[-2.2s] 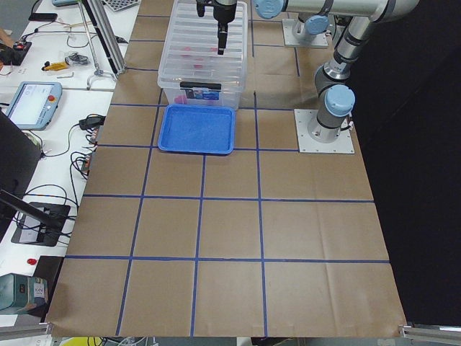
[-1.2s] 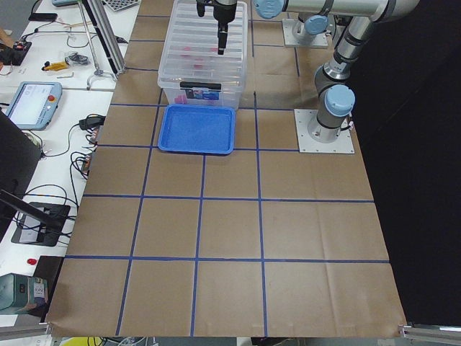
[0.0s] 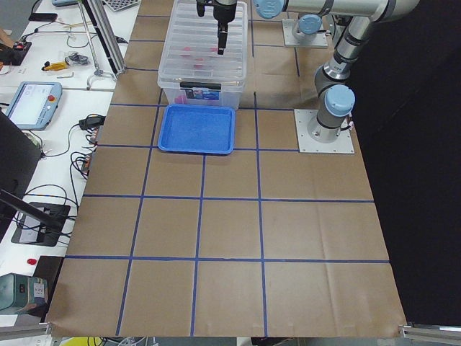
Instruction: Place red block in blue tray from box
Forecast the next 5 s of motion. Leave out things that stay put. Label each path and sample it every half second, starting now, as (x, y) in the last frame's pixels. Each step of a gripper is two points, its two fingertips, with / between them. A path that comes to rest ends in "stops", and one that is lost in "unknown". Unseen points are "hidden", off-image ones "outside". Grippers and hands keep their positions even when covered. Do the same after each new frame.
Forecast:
clear plastic box lid: (205, 39) (205, 38) (205, 37) (206, 36) (206, 35) (206, 33) (206, 30) (207, 26) (207, 21) stops
black gripper: (220, 55)/(223, 47) (220, 55)/(223, 47) (220, 55)/(223, 47) (220, 55)/(223, 47) (220, 55)/(223, 47) (221, 55)/(223, 47) (221, 55)/(223, 47) (221, 55)/(223, 47) (221, 55)/(223, 47) (222, 57)/(229, 50) (222, 59)/(237, 53)

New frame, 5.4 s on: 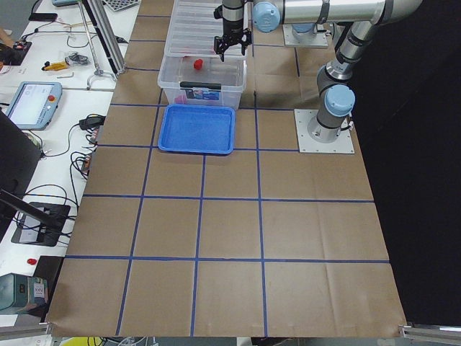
black gripper: (223, 61)/(243, 55) (215, 61)/(237, 58) (208, 62)/(230, 62) (203, 68)/(224, 68) (199, 75)/(220, 75) (199, 84)/(219, 84) (200, 87)/(218, 87) (201, 90)/(216, 90) (202, 89)/(214, 89) (202, 87)/(213, 87) (203, 82)/(211, 82)

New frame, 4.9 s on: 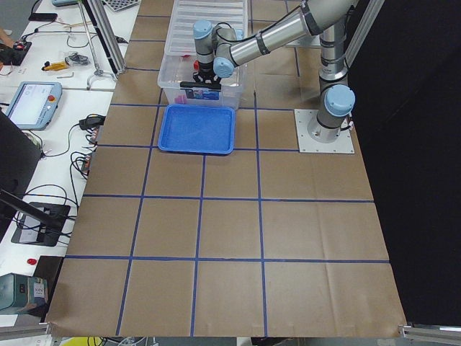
red block: hidden hidden (207, 66) (202, 81) (199, 96) (200, 110) (200, 123) (201, 127) stops
black gripper: (202, 84)/(211, 84) (203, 70)/(212, 69) (202, 65)/(212, 64) (197, 80)/(207, 80) (194, 95)/(204, 95) (195, 109)/(205, 108) (196, 123)/(205, 122) (194, 127)/(207, 126) (191, 122)/(211, 121) (193, 104)/(214, 102) (197, 87)/(219, 83)

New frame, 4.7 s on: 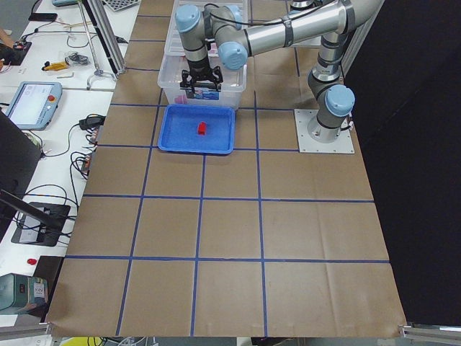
clear plastic box lid: (208, 19) (208, 21) (208, 23) (207, 26) (207, 29) (206, 32) (206, 34) (206, 36) stops
black gripper: (194, 96)/(216, 92) (200, 79)/(222, 74) (206, 62)/(228, 55) (211, 54)/(229, 46) (216, 50)/(227, 42) (220, 46)/(225, 38) (222, 45)/(224, 37) (221, 45)/(223, 37) stops

